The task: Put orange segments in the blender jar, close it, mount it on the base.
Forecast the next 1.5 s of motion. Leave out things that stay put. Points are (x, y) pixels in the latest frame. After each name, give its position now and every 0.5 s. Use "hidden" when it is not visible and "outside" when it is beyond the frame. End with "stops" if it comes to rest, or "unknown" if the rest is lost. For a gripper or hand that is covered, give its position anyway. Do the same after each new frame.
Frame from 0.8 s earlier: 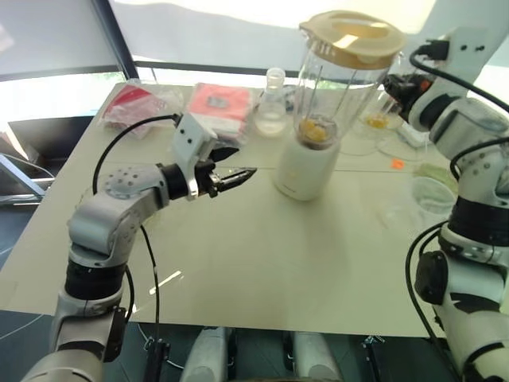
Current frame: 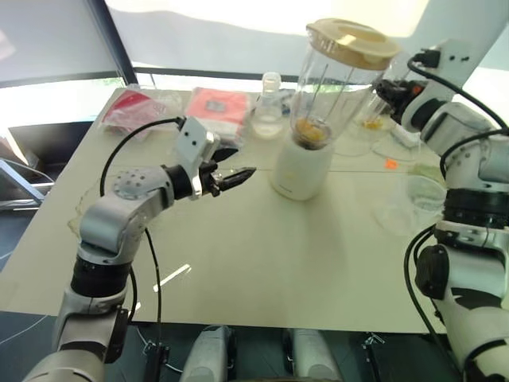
clear blender jar with beige lid: (338, 80) (330, 87) stops

